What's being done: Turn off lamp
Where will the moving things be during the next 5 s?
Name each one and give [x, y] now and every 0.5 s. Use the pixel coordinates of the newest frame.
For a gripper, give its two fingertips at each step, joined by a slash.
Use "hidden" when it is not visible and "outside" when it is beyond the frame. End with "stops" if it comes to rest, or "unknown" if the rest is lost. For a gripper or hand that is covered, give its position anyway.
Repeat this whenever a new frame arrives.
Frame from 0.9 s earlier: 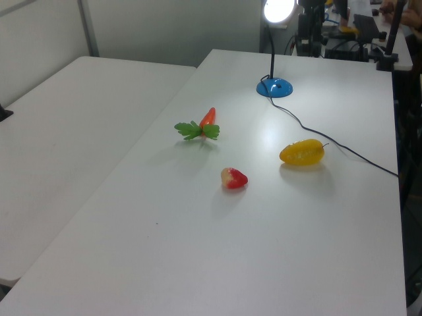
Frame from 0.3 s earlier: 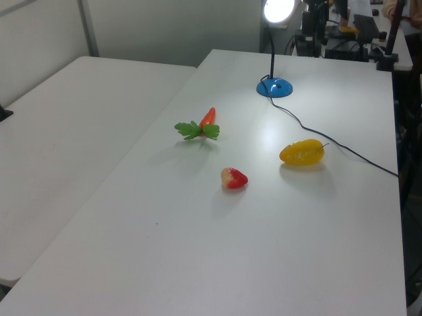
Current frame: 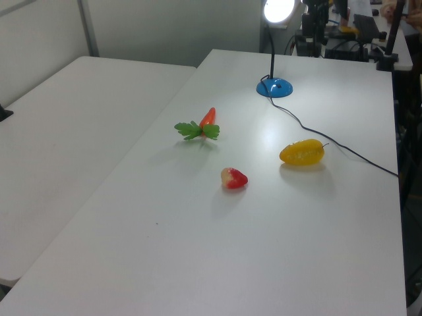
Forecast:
gripper: [320, 42]/[311, 50] [305, 48]/[304, 49] [293, 47]/[293, 47] [293, 54]/[292, 54] [288, 66]/[287, 66] [286, 75]/[286, 75] [283, 79]/[283, 79] [282, 80]/[282, 80] [279, 80]/[279, 80] [278, 82]/[278, 82] [277, 84]/[277, 84]

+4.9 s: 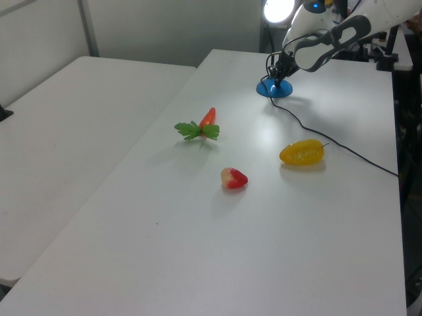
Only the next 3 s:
gripper: [277, 83]/[277, 84] [277, 84]/[277, 84] [282, 90]/[282, 90] [283, 91]/[283, 91] [282, 80]/[282, 80] [289, 78]/[288, 79] [312, 54]/[307, 58]

